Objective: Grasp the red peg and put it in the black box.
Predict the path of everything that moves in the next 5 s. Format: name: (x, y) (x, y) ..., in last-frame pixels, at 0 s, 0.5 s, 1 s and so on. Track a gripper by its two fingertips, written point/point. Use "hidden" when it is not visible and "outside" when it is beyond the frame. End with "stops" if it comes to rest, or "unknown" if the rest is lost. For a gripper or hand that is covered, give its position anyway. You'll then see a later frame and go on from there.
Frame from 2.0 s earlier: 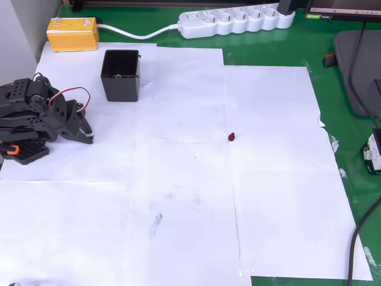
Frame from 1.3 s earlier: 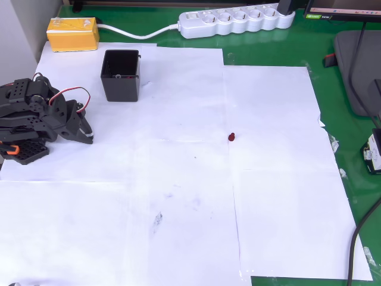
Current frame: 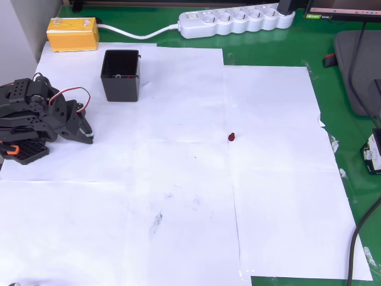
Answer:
black robot gripper: (93, 143)/(93, 138) (98, 140)/(99, 135) (124, 131)/(124, 126) (138, 139)/(137, 134) (143, 142)/(142, 138) (160, 141)/(159, 136) (168, 141)/(167, 134) (182, 141)/(180, 126) (191, 141)/(187, 115) (202, 140)/(192, 109) (216, 140)/(204, 106)

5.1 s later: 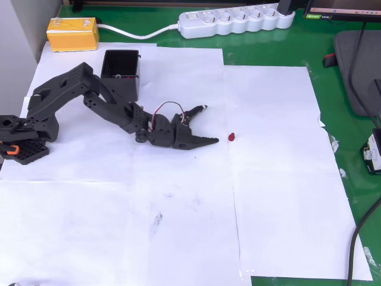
black robot gripper: (219, 140)/(207, 106) (229, 142)/(216, 108) (233, 142)/(221, 108) (236, 145)/(224, 111) (238, 146)/(227, 112) (238, 146)/(227, 112) (238, 146)/(227, 112) (238, 145)/(226, 111) stops

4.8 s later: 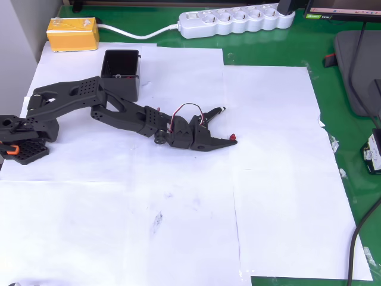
red peg: (233, 138) (233, 138) (233, 137) (224, 137) (223, 139) stops
black robot gripper: (238, 142)/(226, 108) (238, 142)/(227, 110) (238, 141)/(236, 134) (238, 141)/(236, 137) (236, 142)/(227, 114) (229, 143)/(221, 113) (226, 143)/(218, 114) (229, 144)/(220, 114) (229, 143)/(225, 127) (229, 143)/(227, 136) (227, 145)/(226, 137)

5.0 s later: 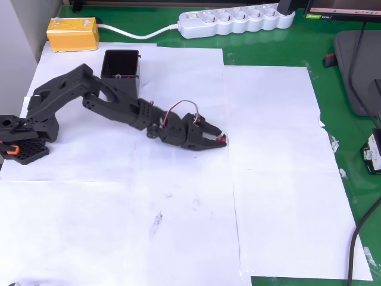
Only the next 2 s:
red peg: (221, 140) (214, 110) (171, 67) (139, 55) (116, 52)
black robot gripper: (227, 145)/(226, 137) (217, 117)/(218, 107) (173, 74)/(175, 64) (140, 61)/(143, 52) (115, 58)/(119, 49)

